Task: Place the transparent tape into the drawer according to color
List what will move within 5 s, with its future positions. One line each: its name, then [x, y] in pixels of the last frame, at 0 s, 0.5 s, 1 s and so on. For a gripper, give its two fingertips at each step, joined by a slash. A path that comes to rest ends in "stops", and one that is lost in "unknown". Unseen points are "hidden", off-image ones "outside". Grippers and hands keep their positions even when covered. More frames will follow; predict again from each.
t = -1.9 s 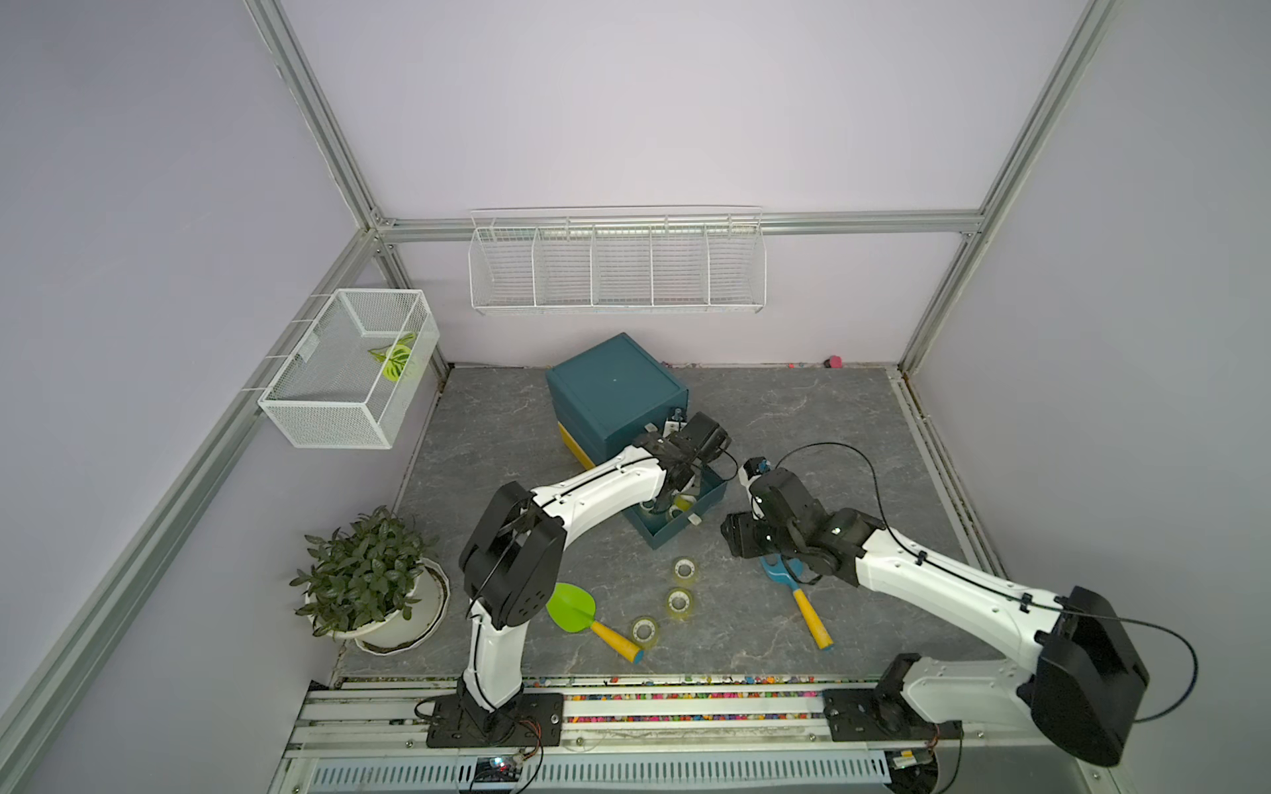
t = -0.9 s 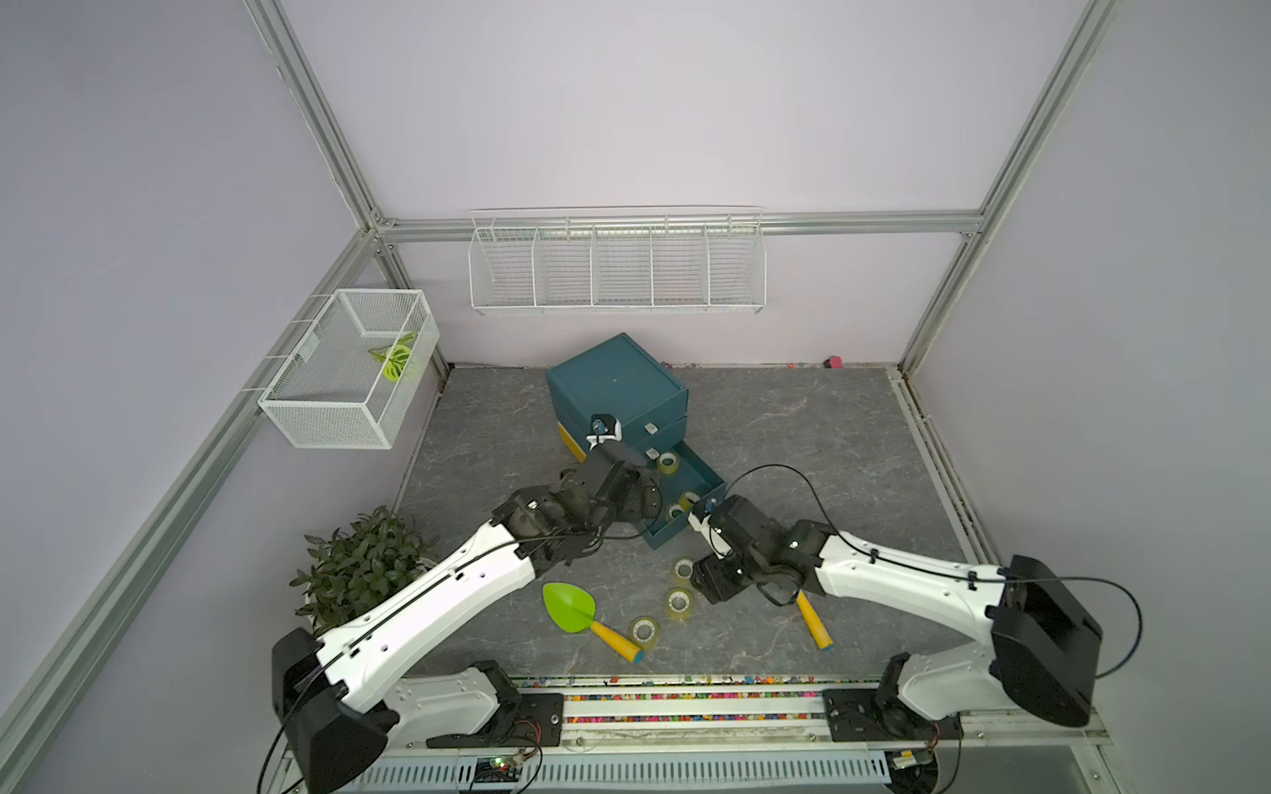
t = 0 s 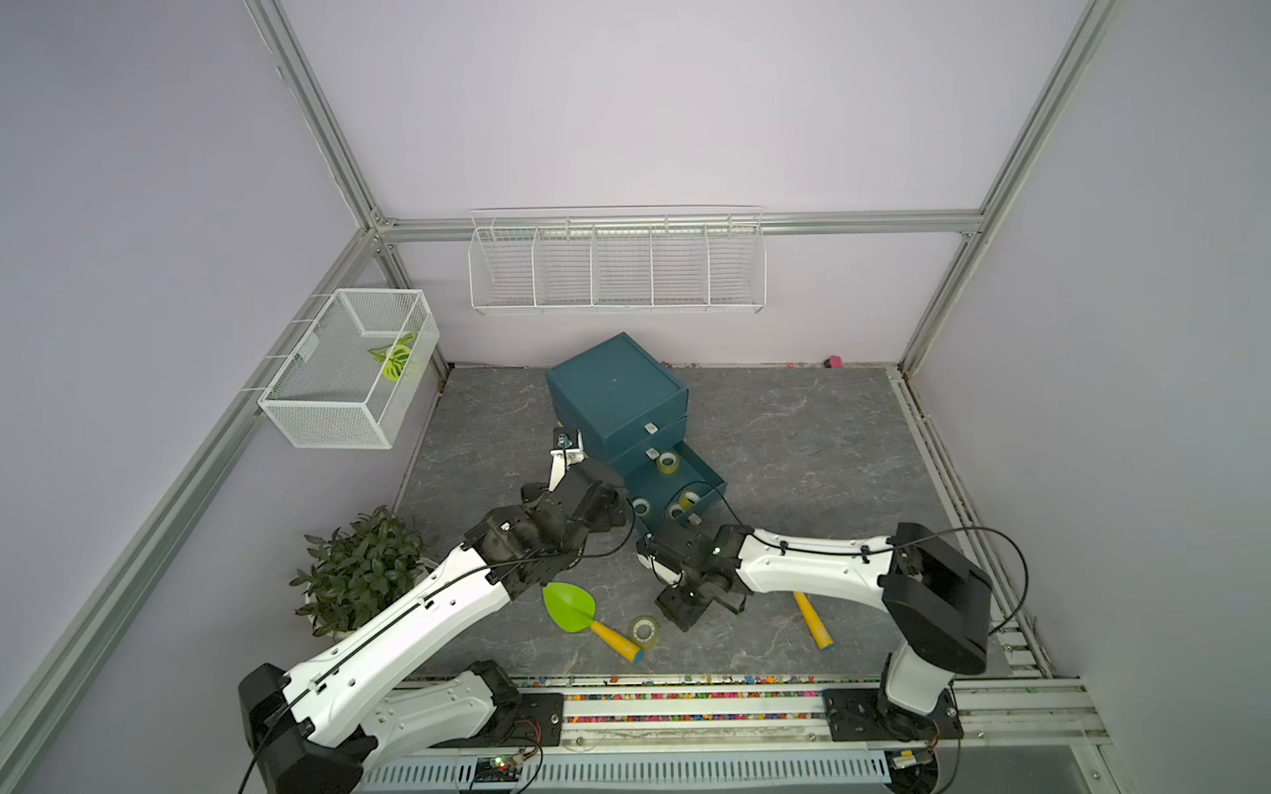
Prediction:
left gripper: [566, 500]/[610, 516] [568, 502]/[611, 518] [569, 502]/[613, 518] [572, 504]/[616, 520] [577, 507]/[621, 523] [592, 510]/[634, 528] [657, 555]/[689, 569] [671, 569]/[704, 585] [677, 570]/[699, 582] [670, 535]/[688, 547] [663, 504]/[681, 516]
right gripper: [683, 621]/[661, 599] [683, 613]/[666, 598] [693, 567]/[679, 552] [697, 504]/[687, 488] [679, 496]/[669, 476] [692, 491]/[686, 463] [727, 531]/[717, 503] [744, 534]/[734, 502] [751, 532]/[741, 501] [760, 534]/[750, 501] [769, 538]/[759, 504]

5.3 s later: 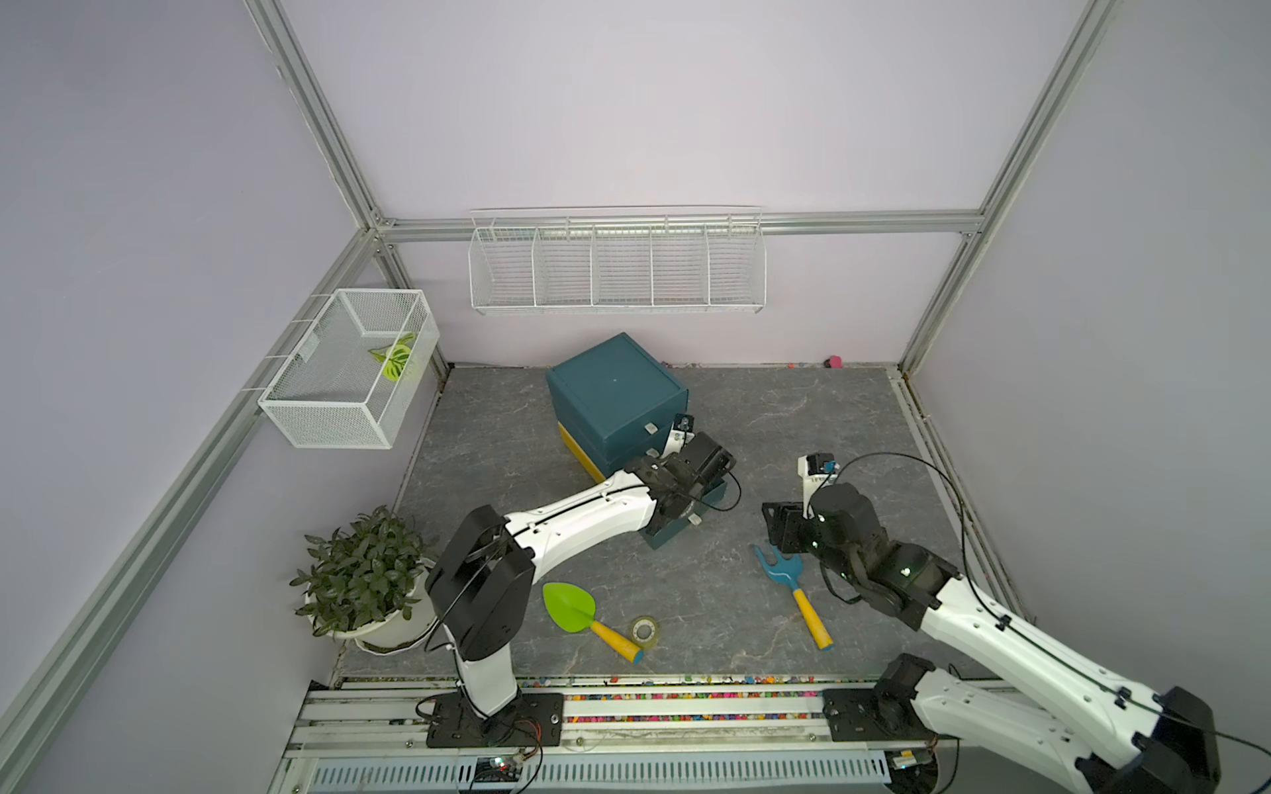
yellowish transparent tape roll: [643, 631] [643, 631] [643, 631] [643, 631] [643, 631] hidden hidden hidden hidden [705, 538] [689, 494]
left gripper: [665, 504]/[683, 516] [657, 498]/[686, 511] [654, 489]/[687, 503] [581, 498]/[628, 511] [557, 500]/[605, 512] [548, 499]/[596, 510] [544, 498]/[592, 508] [538, 496]/[587, 505] [535, 496]/[584, 505] [549, 500]/[595, 513] [558, 502]/[604, 518]
right gripper: [773, 542]/[763, 506] [770, 545]/[759, 511] [765, 551]/[753, 518] [729, 589]/[710, 562] [696, 625]/[672, 603] [674, 644]/[650, 621] [658, 649]/[638, 626] [652, 643]/[635, 625] [669, 630]/[653, 616] [701, 583]/[686, 566] [696, 506]/[685, 486]

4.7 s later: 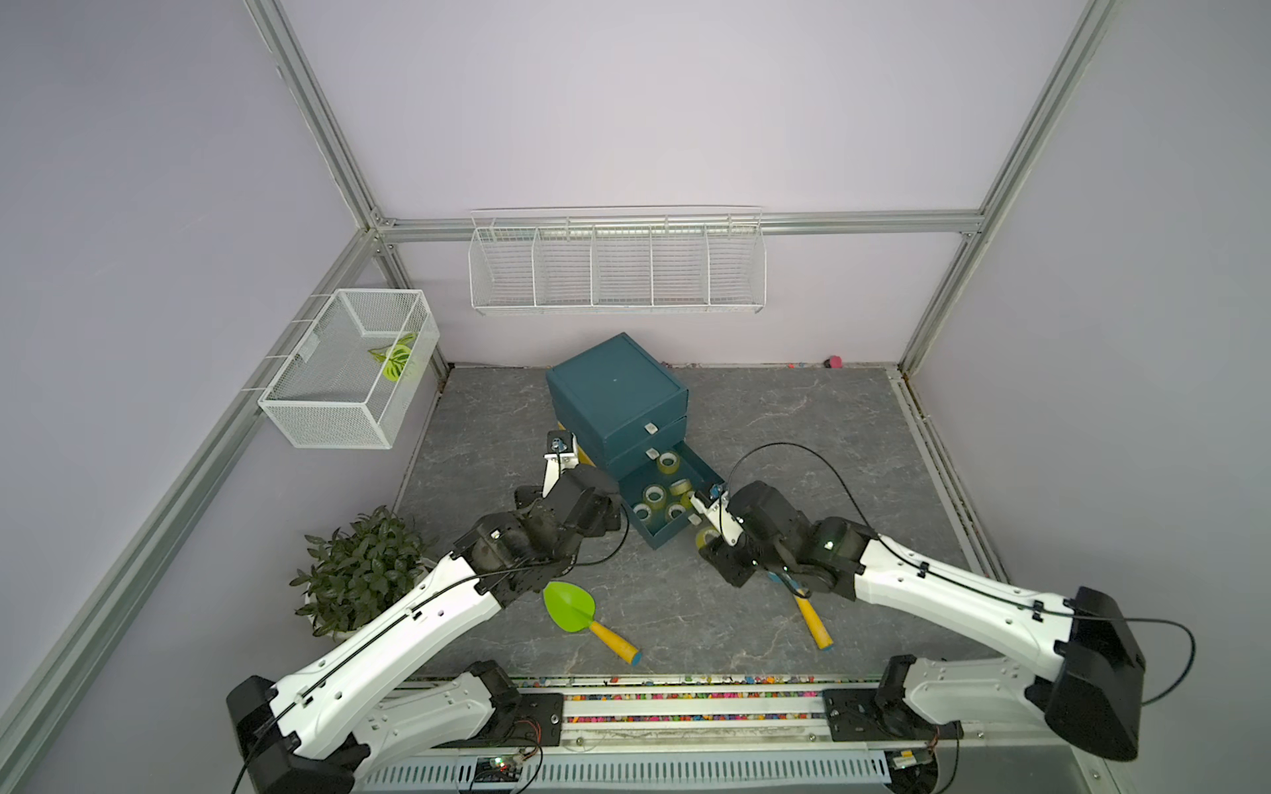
yellowish transparent tape roll: [705, 538] [681, 492] [667, 500] [653, 508] [653, 508] [652, 505] [631, 487] hidden hidden hidden hidden
teal drawer: [669, 494] [669, 494] [669, 494] [669, 494] [669, 494] [666, 491] [653, 479] [645, 472] stops
left gripper: [558, 502]/[604, 518] [559, 497]/[604, 512] [560, 485]/[606, 496] [562, 472]/[608, 480] [569, 420]/[606, 426] [575, 410]/[609, 416] [576, 407]/[611, 413] [576, 407]/[612, 413] [567, 410]/[605, 413] [531, 459]/[579, 455] [479, 478]/[545, 467]
right gripper: [715, 550]/[701, 530] [693, 503]/[682, 481] [692, 508]/[678, 484] [691, 514]/[675, 486] [724, 539]/[716, 509] [711, 521]/[706, 494] [682, 494]/[678, 476] [666, 477]/[663, 464] [679, 477]/[672, 461] [715, 497]/[703, 472] [742, 510]/[732, 478]

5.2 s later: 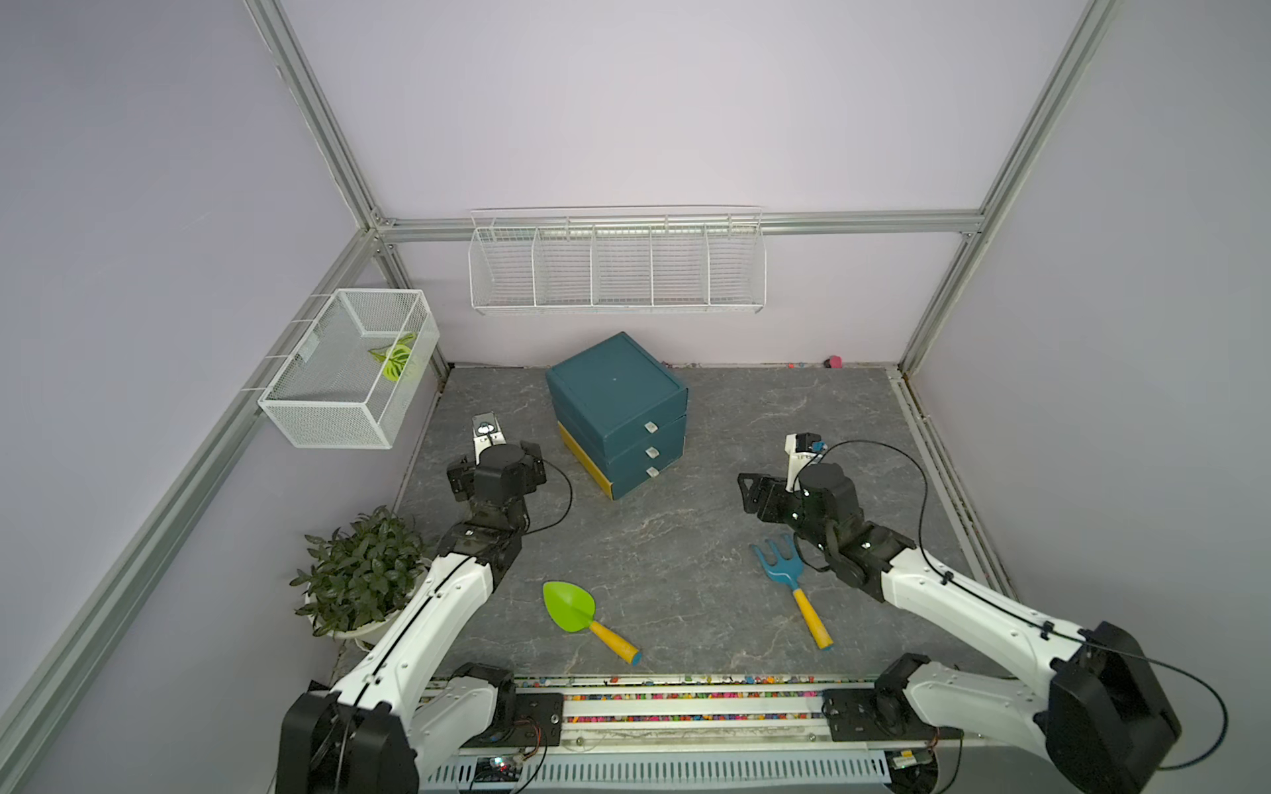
right gripper: [749, 510]/[739, 476] [753, 509]/[746, 474] [775, 505]/[770, 468] [819, 493]/[817, 459] [827, 505]/[826, 471] stops

